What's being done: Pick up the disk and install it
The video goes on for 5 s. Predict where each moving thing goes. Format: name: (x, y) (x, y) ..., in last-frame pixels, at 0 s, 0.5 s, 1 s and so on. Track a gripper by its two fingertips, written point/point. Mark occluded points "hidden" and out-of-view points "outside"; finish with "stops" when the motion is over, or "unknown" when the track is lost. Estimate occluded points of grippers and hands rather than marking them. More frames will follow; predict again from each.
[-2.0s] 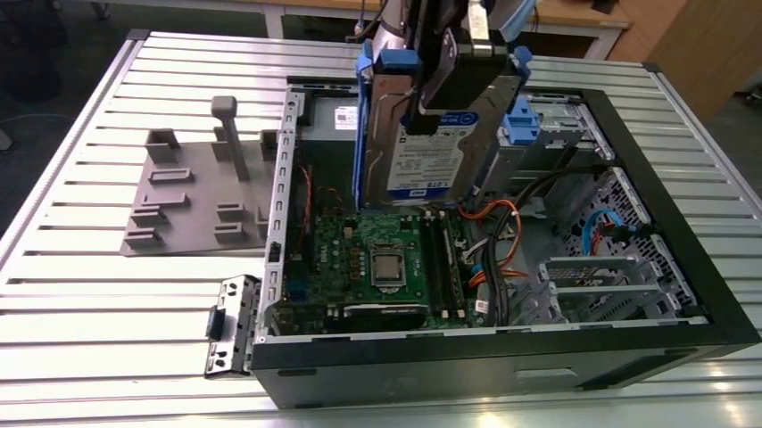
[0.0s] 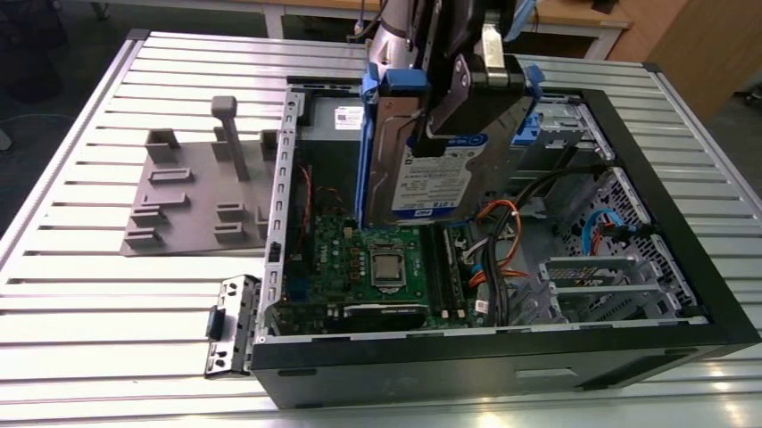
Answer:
hard drive in blue caddy: (438, 151) (440, 156) (442, 161) (444, 166) (446, 171) (451, 175) (461, 177) (479, 179) (498, 181) (516, 186) (531, 190)
gripper: (416, 125)/(423, 151) (418, 130)/(425, 157) (420, 135)/(427, 163) (421, 141)/(429, 169) (423, 147)/(430, 176) (424, 149)/(430, 178) (437, 151)/(443, 180) (457, 153)/(464, 182) (473, 156)/(481, 184) (489, 159)/(498, 188) (505, 163)/(514, 192)

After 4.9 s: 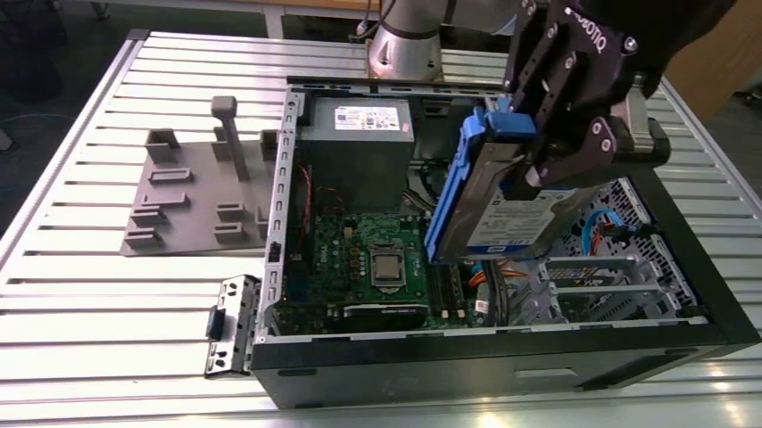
hard drive in blue caddy: (529, 189) (542, 194) (553, 198) (568, 202) (585, 205) (602, 209) (619, 212) (637, 215) (657, 217) (670, 215) (676, 210)
gripper: (502, 162)/(512, 191) (515, 167)/(525, 197) (529, 172)/(541, 202) (545, 176)/(557, 207) (561, 180)/(574, 211) (578, 184)/(592, 215) (598, 186)/(613, 218) (619, 188)/(635, 219) (640, 190)/(658, 221) (658, 191)/(676, 222) (661, 185)/(679, 216)

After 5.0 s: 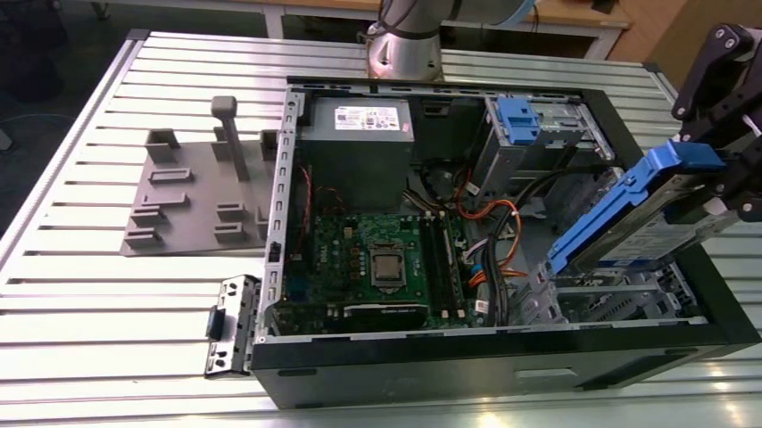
hard drive in blue caddy: (676, 210) (679, 211) (682, 212) (685, 213) (681, 217) (675, 222) (669, 227) (663, 232) (657, 237) (651, 242) (644, 246)
gripper: (661, 185)/(679, 216) (672, 185)/(690, 215) (672, 185)/(690, 216) (672, 185)/(690, 216) (671, 186)/(689, 217) (665, 191)/(682, 222) (661, 197)/(677, 227) (656, 202)/(672, 232) (653, 206)/(668, 236) (646, 213)/(660, 242) (639, 219)/(653, 248)

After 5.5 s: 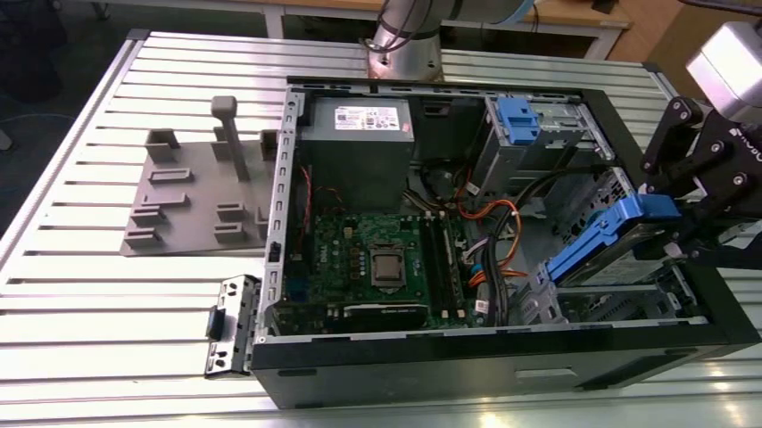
hard drive in blue caddy: (638, 251) (613, 265) (589, 280) (574, 289) stops
gripper: (634, 224)/(648, 253) (634, 225)/(647, 253) (633, 221)/(650, 257) (632, 221)/(650, 257) (635, 228)/(645, 250) (639, 238)/(640, 240) (640, 239)/(640, 239) (640, 239)/(640, 240) (646, 241)/(646, 241) (655, 243)/(656, 243) (662, 245)/(663, 245)

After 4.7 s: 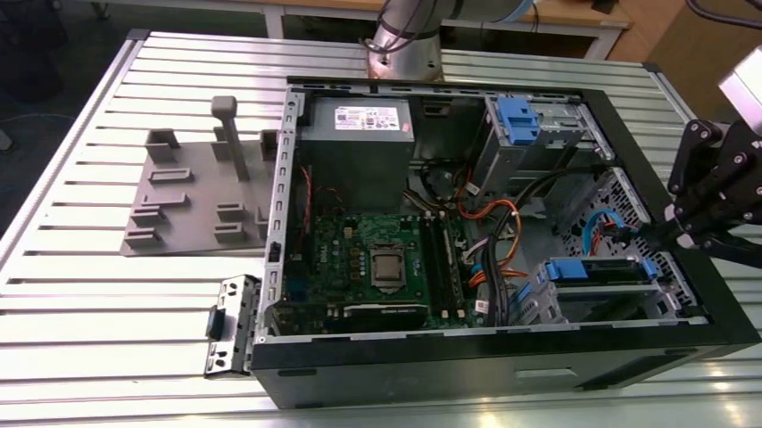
gripper: (659, 243)/(659, 244) (664, 246)/(664, 246) (667, 245)/(667, 245) (663, 248)/(663, 248) (663, 248)/(663, 249) (663, 248)/(663, 249) (660, 242)/(666, 255) (657, 236)/(670, 262) (651, 225)/(664, 250) (645, 213)/(657, 237) (643, 213)/(655, 235)

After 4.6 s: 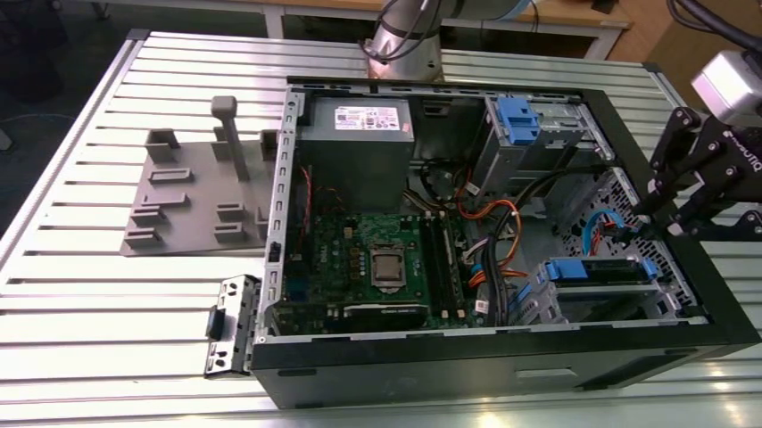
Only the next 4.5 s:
gripper: (645, 213)/(656, 236) (643, 213)/(655, 235) (645, 219)/(657, 241) (645, 219)/(657, 242) (647, 223)/(655, 238) (651, 230)/(651, 231) (651, 230)/(651, 231) (649, 228)/(652, 234) stops

